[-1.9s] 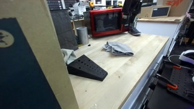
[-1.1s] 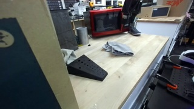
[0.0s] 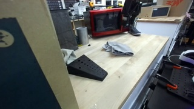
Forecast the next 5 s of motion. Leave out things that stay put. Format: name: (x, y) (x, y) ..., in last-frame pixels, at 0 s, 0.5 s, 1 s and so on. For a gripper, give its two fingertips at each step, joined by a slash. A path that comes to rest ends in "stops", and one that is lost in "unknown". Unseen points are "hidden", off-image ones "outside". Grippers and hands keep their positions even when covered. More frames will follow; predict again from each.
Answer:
gripper: (130, 24)/(124, 26) (129, 33)/(123, 36) (126, 37)/(121, 42) (122, 41)/(116, 46) (117, 47)/(112, 51) (112, 47)/(110, 49) (114, 45)/(112, 47) (116, 47)/(109, 51) (118, 49)/(114, 51) (117, 50)/(117, 50) (119, 38)/(118, 39)

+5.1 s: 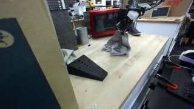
grey cloth towel: (118, 45) (125, 40) (134, 37) (133, 34) (131, 27) (129, 22) (127, 26) (125, 31) (125, 36) (124, 45) (123, 51)
gripper: (123, 34)/(122, 35) (140, 26)/(139, 26) (148, 22)/(147, 22) (146, 20)/(145, 20) (140, 7)/(139, 7) outside outside (126, 12)/(125, 12) (127, 25)/(126, 24) (131, 26)/(128, 25) (139, 18)/(130, 13)

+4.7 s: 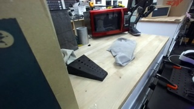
gripper: (134, 24)/(128, 21) (142, 15)/(131, 9) (140, 17)/(129, 11) (138, 19)/(127, 14) (134, 23)/(124, 20) (126, 30)/(117, 28) (121, 36)/(112, 35) (122, 40)/(113, 40) (121, 42)/(117, 42) (122, 42)/(119, 42) (122, 43)/(115, 42)

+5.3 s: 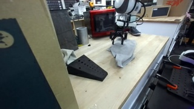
grey cloth towel: (123, 51) (123, 51) (123, 51) (123, 51) (123, 51) (123, 51) (123, 51) (122, 52) (120, 51) (117, 50) (112, 47)
gripper: (122, 44)/(113, 44) (119, 44)/(115, 44) (117, 42)/(117, 42) (120, 43)/(116, 43) (116, 45)/(116, 45) (117, 46)/(115, 46) (120, 46)/(112, 46) (120, 47)/(112, 47) (117, 47)/(114, 47) (114, 45)/(113, 45) (108, 38)/(107, 38)

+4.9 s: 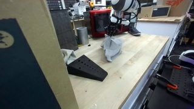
grey cloth towel: (112, 47) (111, 48) (111, 48) (118, 44) (127, 46) (129, 48) stops
gripper: (109, 39)/(108, 39) (108, 38)/(108, 38) (111, 37)/(111, 37) (131, 31)/(131, 31) (149, 25)/(148, 25) (155, 21)/(150, 22) (141, 22)/(133, 20) (129, 34)/(120, 33) (130, 44)/(120, 44) (130, 50)/(124, 50) (127, 52)/(126, 52)

